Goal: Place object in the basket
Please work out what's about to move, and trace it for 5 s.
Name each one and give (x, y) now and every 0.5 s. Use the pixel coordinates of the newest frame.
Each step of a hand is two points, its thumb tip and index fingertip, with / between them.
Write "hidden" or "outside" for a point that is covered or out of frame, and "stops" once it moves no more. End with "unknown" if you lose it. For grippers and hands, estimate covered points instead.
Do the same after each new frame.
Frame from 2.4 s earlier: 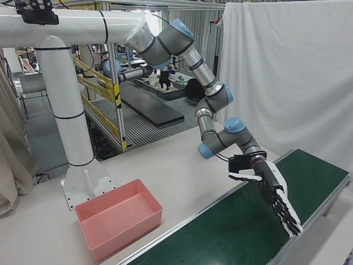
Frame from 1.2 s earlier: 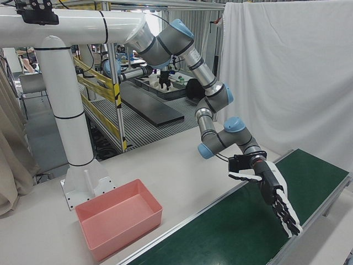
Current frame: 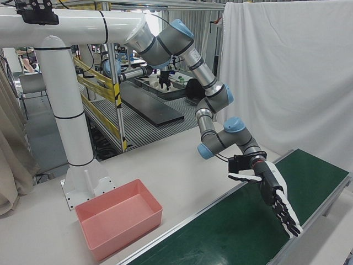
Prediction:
clear plastic bottle with red cap: hidden hidden hidden hidden hidden (138, 263) (146, 262) (159, 259) (170, 255) (181, 251) (189, 247)
five-fingered robot hand: (229, 176)/(302, 231) (229, 176)/(302, 231) (229, 175)/(302, 231) (228, 175)/(302, 231) (225, 177)/(298, 235) (222, 178)/(294, 239) (214, 182)/(284, 245) (207, 186)/(274, 251) (202, 190)/(269, 255) (198, 194)/(265, 258) (196, 195)/(261, 261)

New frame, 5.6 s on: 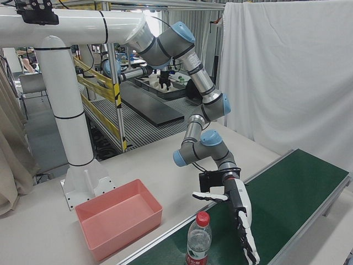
clear plastic bottle with red cap: (199, 243) (204, 238) (210, 234) (216, 227) (203, 215) (174, 201) (145, 187) (132, 179) (135, 177) (136, 175) (132, 185)
five-fingered robot hand: (193, 195)/(258, 263) (190, 198)/(251, 264) (186, 200)/(244, 264) (194, 213)/(226, 244) (188, 216)/(197, 218) (160, 200)/(166, 205) (132, 185)/(135, 192) (121, 170)/(122, 187) (125, 155)/(123, 188) (128, 141)/(124, 189) (129, 140)/(125, 190)

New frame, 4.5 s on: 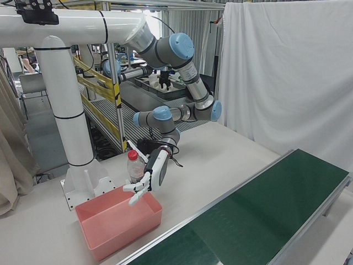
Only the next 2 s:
clear plastic bottle with red cap: (137, 174) (132, 184) (127, 195) (130, 198) (141, 196)
five-fingered robot hand: (128, 141)/(124, 189) (129, 140)/(125, 190) (131, 139)/(126, 191) (133, 136)/(130, 192) (136, 132)/(138, 193)

